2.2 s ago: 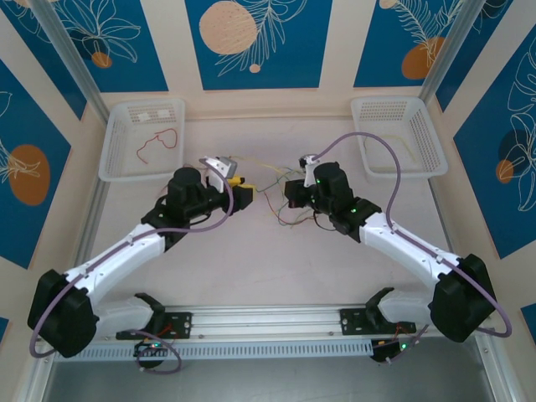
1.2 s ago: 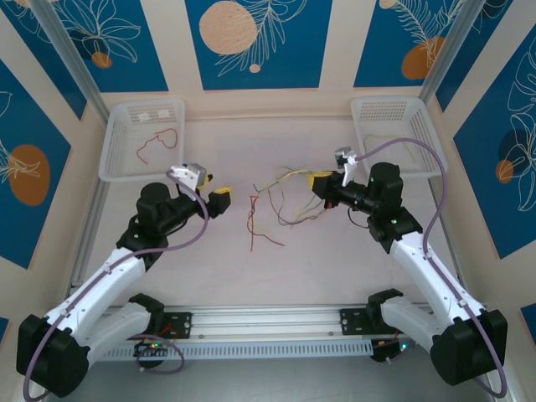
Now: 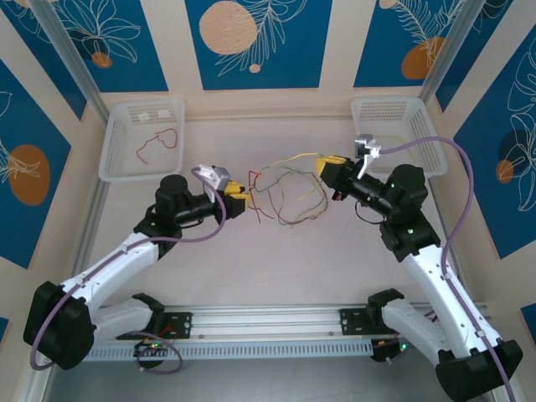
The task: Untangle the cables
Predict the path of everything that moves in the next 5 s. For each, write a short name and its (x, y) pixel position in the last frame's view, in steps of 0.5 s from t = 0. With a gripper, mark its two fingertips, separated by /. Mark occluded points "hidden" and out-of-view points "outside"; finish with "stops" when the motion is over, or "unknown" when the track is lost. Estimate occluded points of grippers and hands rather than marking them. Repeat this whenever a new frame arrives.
red cable: (256, 196) (250, 199) (260, 209) (250, 229) (255, 232) (253, 229) (260, 219) (264, 251) (264, 240) (265, 244) (269, 244)
yellow cable: (285, 173) (284, 178) (290, 186) (284, 193) (285, 193) (285, 189) (291, 189) (291, 208) stops
green cable: (280, 178) (278, 180) (285, 187) (280, 193) (281, 194) (281, 190) (286, 190) (284, 213) stops
robot's left gripper: (245, 189)/(251, 197) (242, 184)/(248, 193) (238, 183)/(247, 201) (247, 191)/(251, 199) (254, 193)/(257, 205) (256, 198)/(256, 198) (248, 188)/(254, 204) (257, 197)/(261, 219) (256, 196)/(260, 217) (248, 192)/(252, 215) (251, 196)/(252, 220)
robot's right gripper: (318, 159)/(318, 159) (317, 162)/(317, 162) (313, 171)/(313, 171) (309, 178)/(309, 177) (308, 177)/(308, 177) (312, 172)/(312, 172) (316, 174)/(316, 174) (307, 183)/(307, 183) (309, 179)/(309, 179) stops

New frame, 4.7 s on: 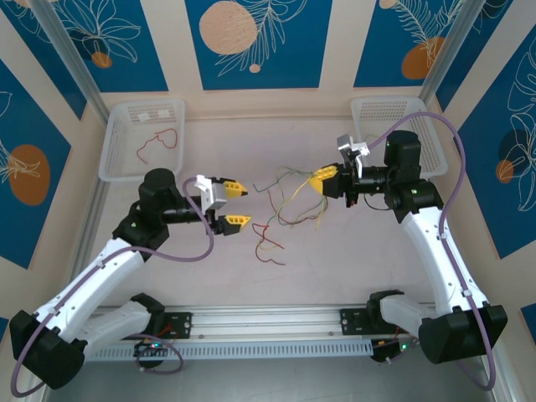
red cable: (265, 242) (271, 245) (267, 243) (263, 241) (259, 240) (252, 227) (245, 214) (248, 210) (253, 208) (259, 206) (258, 201)
yellow cable: (291, 206) (291, 206) (290, 204) (289, 202) (287, 200) (276, 194) (265, 187) (263, 184) (262, 182) (261, 180) (259, 170)
green cable: (285, 210) (285, 210) (283, 208) (282, 206) (281, 204) (272, 196) (264, 188) (262, 185) (261, 183) (261, 181) (258, 174)
robot's left gripper: (247, 193)/(250, 216) (256, 198)/(256, 220) (256, 203)/(255, 224) (258, 204)/(256, 225) (261, 210)/(260, 220) (261, 201)/(261, 201) (258, 187)/(258, 187) (256, 183)/(256, 183) stops
robot's right gripper: (310, 180)/(310, 180) (308, 179)/(308, 179) (308, 177)/(308, 177) (307, 176)/(307, 176) (306, 174)/(306, 173) (305, 164)/(316, 153) (297, 203)/(319, 181) (298, 199)/(318, 177) (269, 214)/(273, 200) (255, 227)/(255, 211) (255, 219)/(255, 219)

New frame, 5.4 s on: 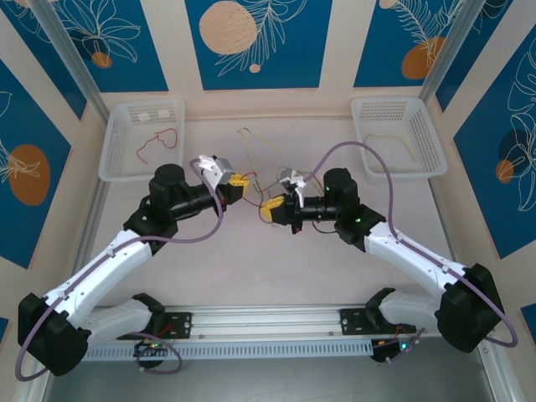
red cable: (256, 195) (251, 192) (246, 190) (245, 193) (246, 196) (247, 194) (246, 186) (246, 177) (232, 169) (162, 162) (152, 142)
yellow cable: (256, 161) (247, 169) (238, 178) (236, 179) (237, 179) (240, 182) (245, 176) (259, 170) (308, 166) (361, 151) (359, 150)
green cable: (255, 168) (250, 174) (245, 181) (244, 184) (246, 185) (248, 186) (255, 180) (270, 172) (317, 162) (365, 151) (365, 151)
robot's left gripper: (249, 182)/(249, 182) (234, 178)/(234, 178) (217, 172)/(217, 172) (228, 178)/(228, 178) (232, 179)/(232, 179) (232, 180)/(232, 180) (232, 179)/(232, 179) (221, 177)/(221, 177) (200, 172)/(200, 172) (155, 170)/(155, 170) (154, 143)/(154, 143)
robot's right gripper: (263, 209)/(263, 209) (303, 179)/(303, 179) (314, 180)/(322, 176) (270, 216)/(276, 201) (255, 213)/(260, 198) (258, 202)/(258, 202) (260, 199)/(260, 199) (286, 175)/(286, 175) (326, 169)/(326, 169) (366, 167)/(366, 167) (365, 168)/(365, 168)

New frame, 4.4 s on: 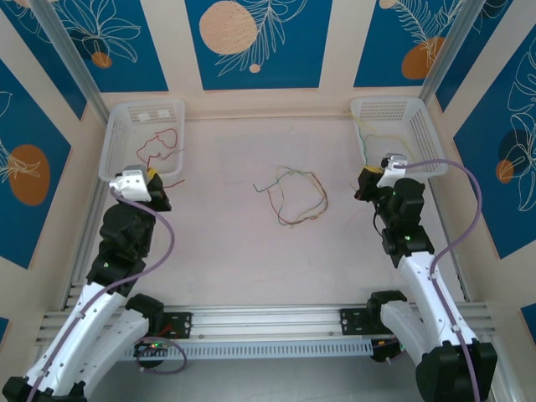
red cable: (164, 166) (154, 146) (143, 127) (133, 107) (141, 134) (147, 156) stops
yellow cable: (361, 152) (359, 150) (358, 149) (356, 148) (358, 146) (358, 141) (356, 131) (362, 125) (380, 127) (389, 131) (385, 137)
green cable: (365, 151) (365, 151) (366, 151) (366, 152) (368, 151) (367, 147) (366, 135) (371, 124) (387, 117) (394, 117) (389, 123)
robot's left gripper: (153, 170)/(153, 170) (158, 148)/(158, 148) (136, 130)/(136, 130) (109, 97)/(109, 97) (130, 126)/(130, 126) (145, 146)/(145, 146) (139, 144)/(155, 142) (143, 138)/(165, 136) (225, 155)/(249, 169) (271, 156)/(289, 175) (258, 159)/(280, 176)
robot's right gripper: (365, 167)/(365, 167) (365, 168)/(365, 168) (368, 171)/(368, 171) (369, 173)/(369, 173) (370, 172)/(370, 172) (370, 167)/(370, 167) (368, 158)/(368, 158) (381, 138)/(381, 138) (408, 129)/(408, 129) (403, 132)/(403, 132) (391, 134)/(409, 142)

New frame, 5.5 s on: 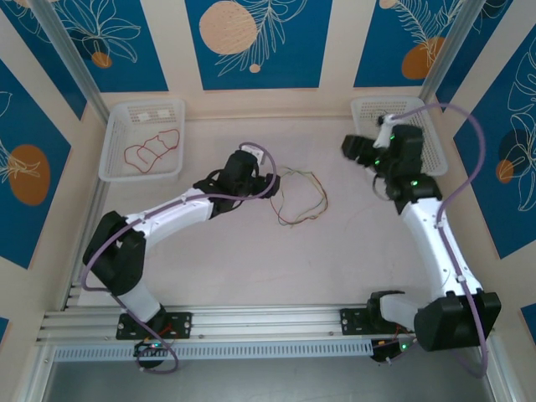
yellow cable: (296, 191) (296, 191) (296, 191) (296, 191) (294, 192) (286, 191) (280, 189) (276, 186) (262, 184) (276, 182) (278, 183)
green cable: (293, 193) (293, 193) (293, 193) (293, 193) (292, 193) (285, 193) (281, 193) (279, 192) (268, 190) (281, 187) (283, 189)
robot's left gripper: (252, 174)/(274, 179) (254, 205)/(270, 208) (257, 206)/(272, 209) (266, 205)/(269, 205) (261, 199)/(261, 199) (247, 178)/(257, 181) (241, 176)/(260, 185) (251, 175)/(260, 182) (242, 178)/(242, 178) (211, 174)/(221, 176) (217, 177)/(233, 181)
robot's right gripper: (348, 139)/(369, 143) (321, 198)/(339, 205) (319, 197)/(335, 206) (319, 202)/(328, 208) (323, 208)/(324, 209) (324, 204)/(324, 204) (317, 190)/(317, 190) (317, 190)/(317, 190) (325, 188)/(325, 188) (336, 186)/(336, 186) (334, 186)/(334, 186)

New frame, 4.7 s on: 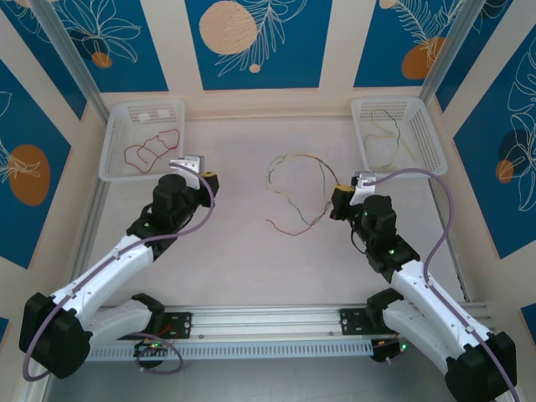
red cable: (312, 202) (302, 204) (299, 208) (304, 215) (307, 217) (302, 215) (295, 213) (288, 212) (282, 216) (275, 214) (268, 196)
yellow cable: (290, 181) (270, 185) (261, 188) (259, 195) (258, 199) (256, 197) (255, 193) (255, 191) (260, 193) (265, 192) (268, 180)
green cable: (295, 186) (276, 191) (268, 193) (268, 199) (266, 203) (264, 202) (262, 200) (260, 198) (265, 195) (269, 190) (272, 180)
robot's left gripper: (210, 174)/(214, 175) (230, 180)/(245, 188) (240, 183)/(242, 184) (239, 182)/(239, 182) (236, 180)/(236, 180) (245, 180)/(245, 180) (260, 177)/(260, 177) (247, 169)/(247, 169) (249, 174)/(249, 174) (244, 168)/(246, 169) (222, 181)/(234, 184)
robot's right gripper: (337, 186)/(337, 186) (325, 187)/(325, 187) (320, 187)/(320, 187) (326, 186)/(326, 186) (330, 189)/(330, 189) (318, 193)/(318, 193) (304, 196)/(304, 196) (306, 192)/(307, 191) (306, 190)/(318, 184) (302, 202)/(316, 197) (304, 194)/(318, 186)

